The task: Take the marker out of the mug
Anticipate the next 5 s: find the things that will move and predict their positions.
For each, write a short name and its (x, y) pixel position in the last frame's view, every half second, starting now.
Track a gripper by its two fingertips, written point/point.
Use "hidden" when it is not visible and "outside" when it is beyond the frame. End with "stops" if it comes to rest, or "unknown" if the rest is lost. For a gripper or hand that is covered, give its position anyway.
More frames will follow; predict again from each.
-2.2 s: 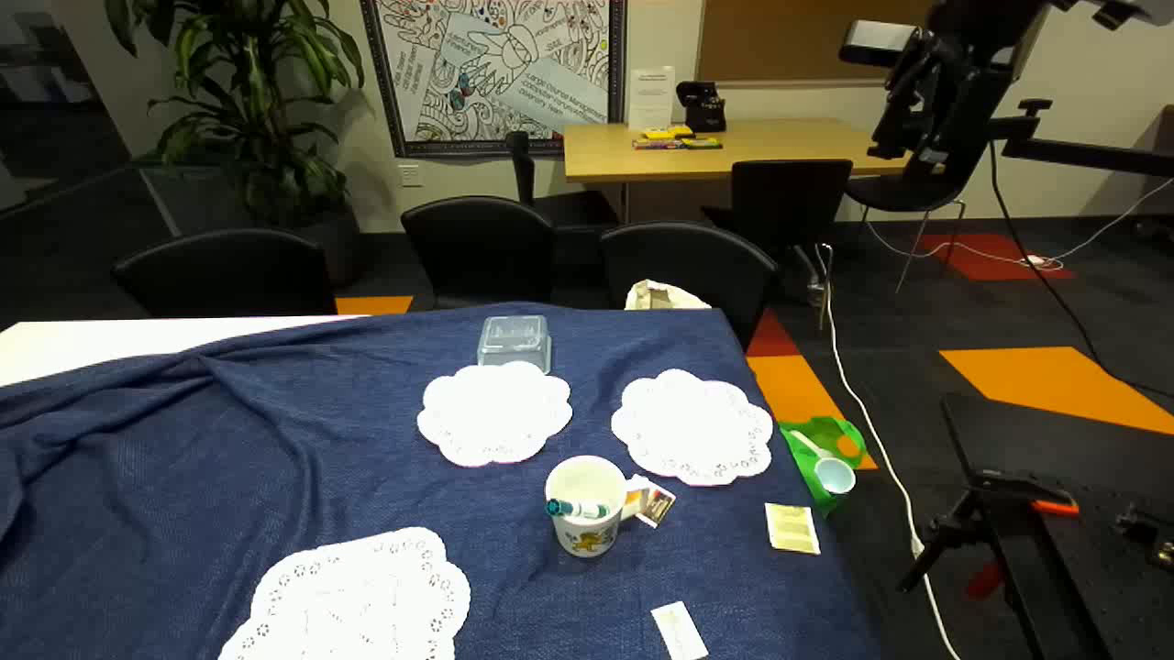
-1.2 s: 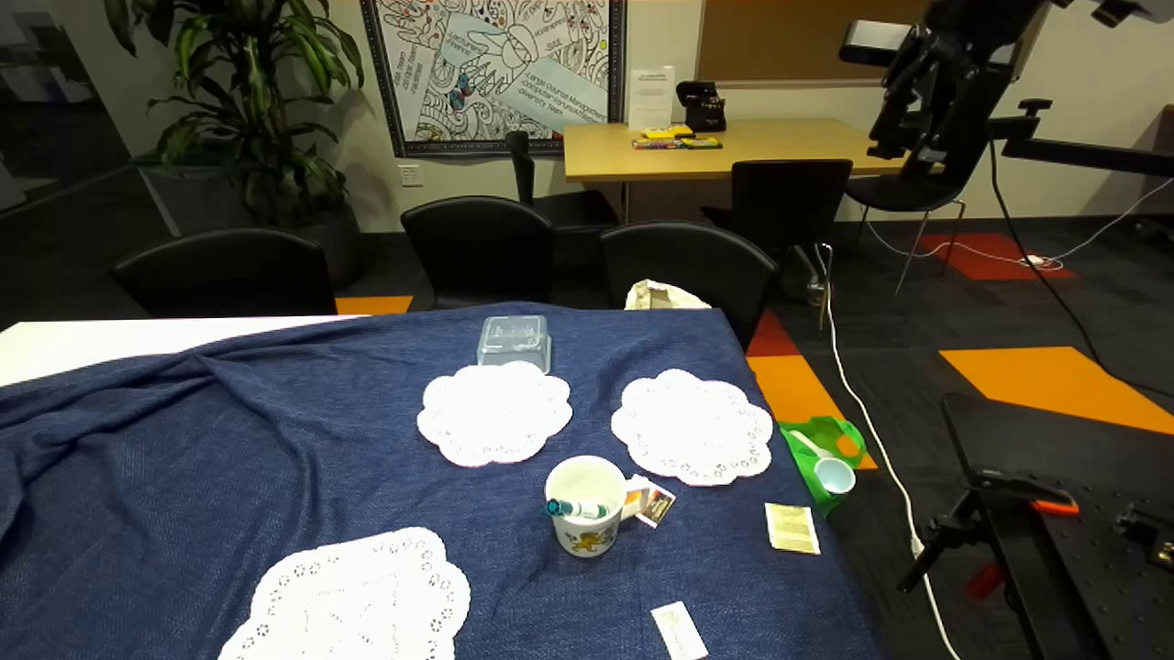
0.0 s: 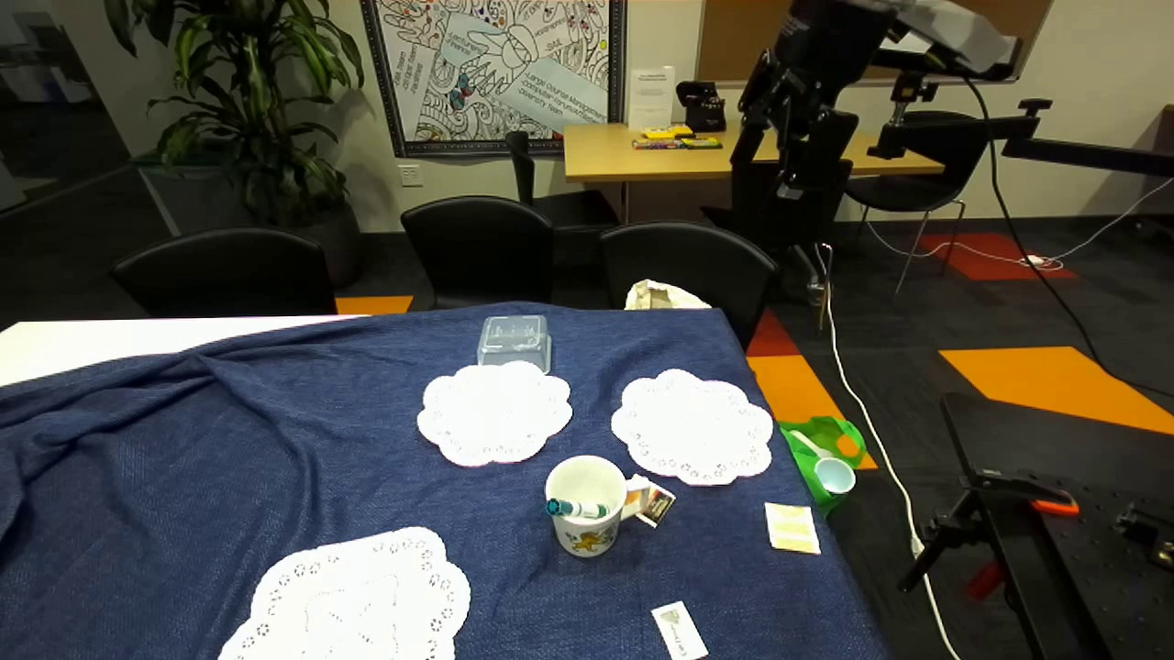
gripper: (737, 163)/(766, 212) (680, 224)/(718, 277) (671, 245)/(711, 300) (617, 242)/(671, 304) (551, 225)/(627, 301) (563, 247)/(652, 312) (585, 329)/(662, 376) (569, 358)/(644, 401) (575, 378)/(648, 419) (568, 405)/(631, 440) (555, 440)/(602, 466)

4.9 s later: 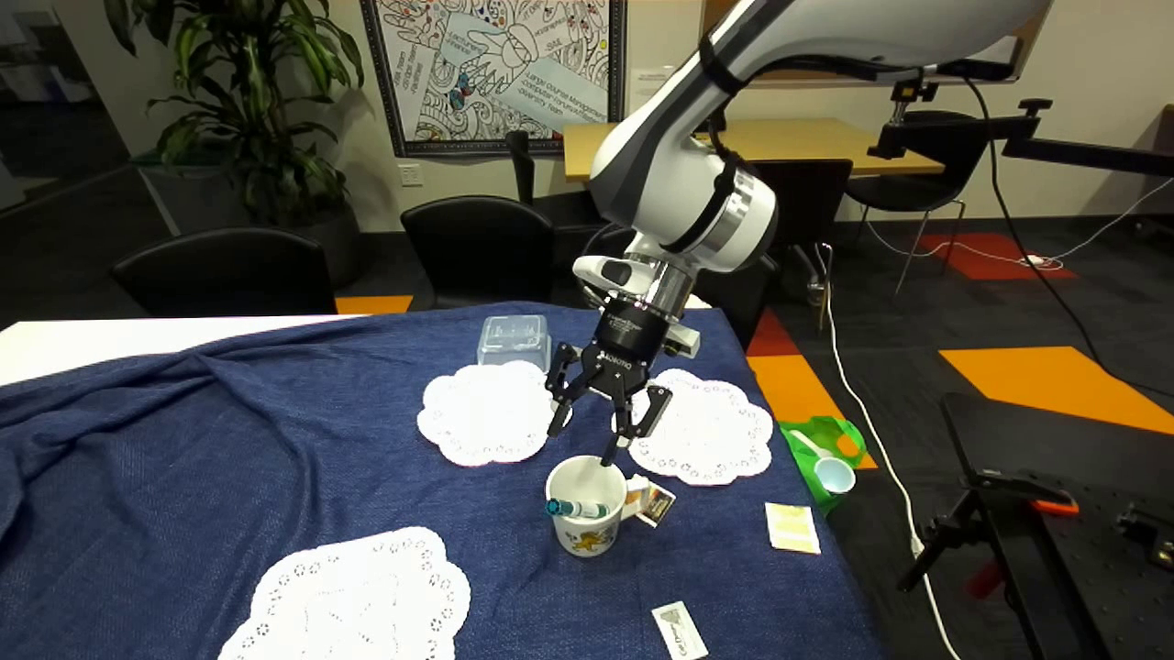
green-capped marker: (578, 510) (578, 510) (578, 510) (577, 509) (573, 507) (569, 505) (567, 494) (570, 457) (574, 414) (573, 381) (573, 348)
gripper: (556, 435)/(605, 463) (556, 462)/(593, 482) (558, 477)/(592, 494) (557, 484)/(589, 500) (552, 492)/(580, 505) (553, 503)/(570, 511) (556, 497)/(569, 503) (559, 461)/(573, 468) (564, 392)/(578, 401) (570, 361)/(582, 370) (562, 343)/(571, 353)

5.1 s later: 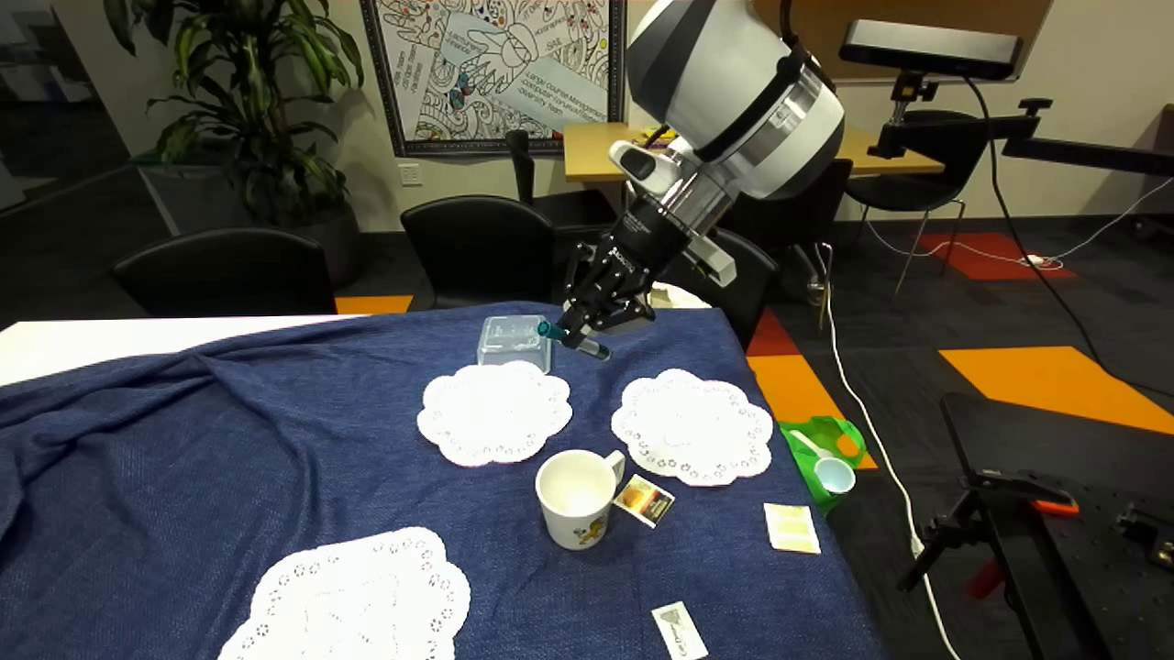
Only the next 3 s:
green-capped marker: (572, 339) (586, 324) (599, 322) (612, 350) (618, 376) (609, 392) (609, 392)
gripper: (563, 334)/(570, 344) (575, 306)/(578, 317) (589, 310)/(589, 320) (602, 342)/(601, 352) (611, 349)/(608, 378) (579, 292)/(571, 345) (563, 238)/(552, 296)

